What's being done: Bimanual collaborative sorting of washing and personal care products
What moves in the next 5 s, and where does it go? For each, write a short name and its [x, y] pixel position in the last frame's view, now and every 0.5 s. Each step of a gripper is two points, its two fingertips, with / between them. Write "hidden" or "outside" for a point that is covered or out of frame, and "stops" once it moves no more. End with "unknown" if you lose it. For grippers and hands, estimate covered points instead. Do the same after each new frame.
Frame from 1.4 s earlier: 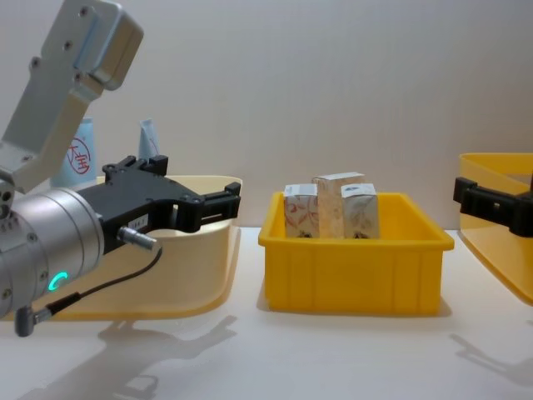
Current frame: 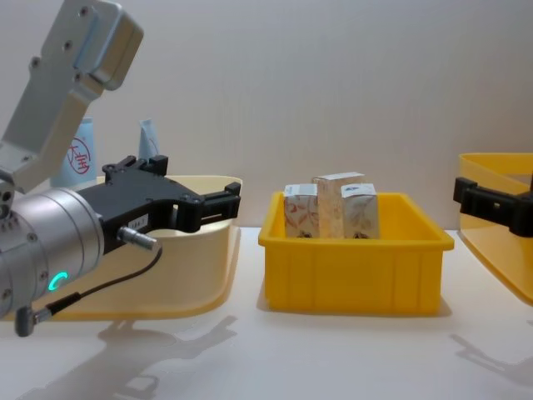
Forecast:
blue and white cleanser tube: [155, 200] [155, 200] [155, 200] [155, 200] [155, 200] [155, 200] [156, 200] [165, 199] [175, 194] [179, 165] [185, 109]
left gripper: [235, 193]/[161, 165] [225, 187]/[151, 162] [215, 180]/[142, 160] [204, 175]/[131, 159] [187, 175]/[116, 168] [183, 172]/[114, 170] [202, 168]/[134, 166] [202, 167]/[153, 166] [195, 161]/[164, 161] [187, 132]/[165, 132] [188, 72]/[165, 73]

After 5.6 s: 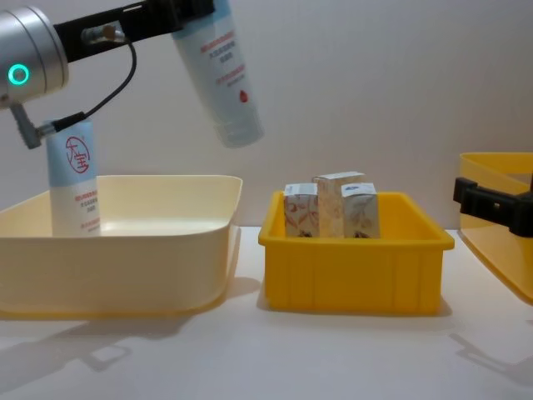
blue and white cleanser tube: [213, 57] [259, 79] [304, 102] [323, 114] [325, 120] [326, 124] stops
left gripper: [208, 2]/[187, 5] [259, 26]/[239, 30] [310, 50]/[292, 55] [332, 65]/[315, 70] [334, 74]/[317, 78] [336, 81]/[319, 84] stops
right gripper: [460, 189]/[531, 182] [460, 189]/[531, 182] [460, 189]/[531, 182] [450, 187]/[522, 178] [434, 184]/[504, 171] [409, 180]/[476, 164] [350, 179]/[412, 155] [315, 174]/[380, 147] [298, 178]/[361, 151] [293, 182]/[346, 158] [294, 185]/[333, 165]

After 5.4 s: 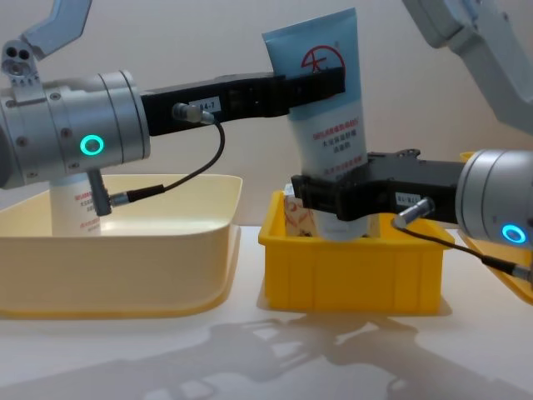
blue and white cleanser tube: [327, 126] [329, 124] [375, 111] [457, 67] [530, 23] hidden hidden hidden hidden hidden hidden
left gripper: [341, 80]/[317, 82] [355, 80]/[304, 80] [359, 80]/[301, 80] stops
right gripper: [296, 187]/[323, 171] [300, 184]/[326, 169] [345, 165]/[375, 152] [427, 125]/[460, 115] [500, 81]/[531, 74] outside outside outside outside outside [525, 102]/[531, 100]

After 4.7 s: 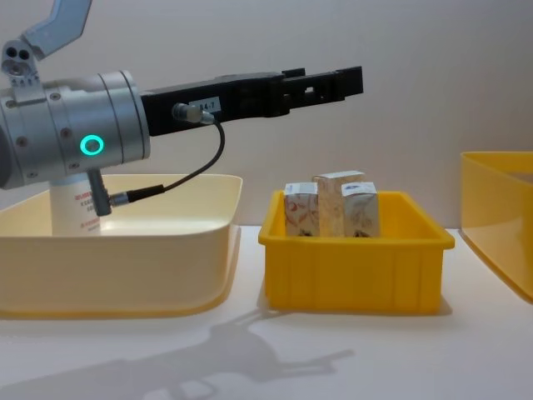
left gripper: [360, 80]/[301, 80] [360, 80]/[301, 80] [331, 115]/[269, 107] [302, 149]/[236, 134] [276, 178]/[207, 156] [260, 184]/[189, 159] [244, 190]/[171, 163] [235, 193]/[161, 165] stops
right gripper: outside [525, 102]/[531, 100] [510, 113]/[531, 111] [495, 124]/[531, 122] [479, 136]/[531, 134] [463, 155]/[524, 150] [446, 174]/[516, 166] [429, 179]/[503, 169] [414, 167]/[485, 155] [403, 173]/[473, 161] [387, 176]/[455, 164]

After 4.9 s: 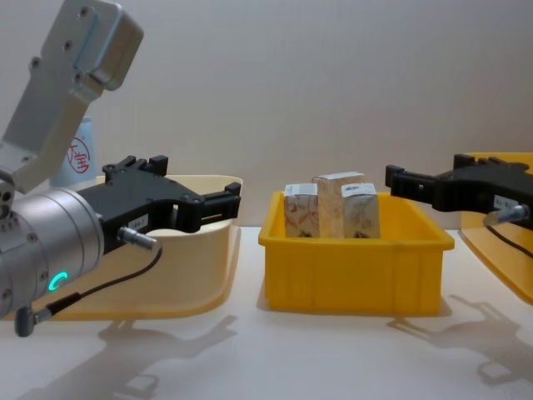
pale floral soap box: [361, 233] [361, 233] [361, 233] [361, 233] [363, 233] [367, 233] [371, 233] [378, 214] [386, 190] [440, 144] [505, 92]
right gripper: [390, 176]/[458, 164] [376, 176]/[442, 164] [360, 181]/[424, 169] [344, 187]/[406, 174] [340, 192]/[397, 180] [346, 197]/[395, 187] [351, 202]/[392, 194] [362, 184]/[399, 177] [373, 160]/[409, 152] [430, 114]/[456, 108] [499, 62]/[511, 59]

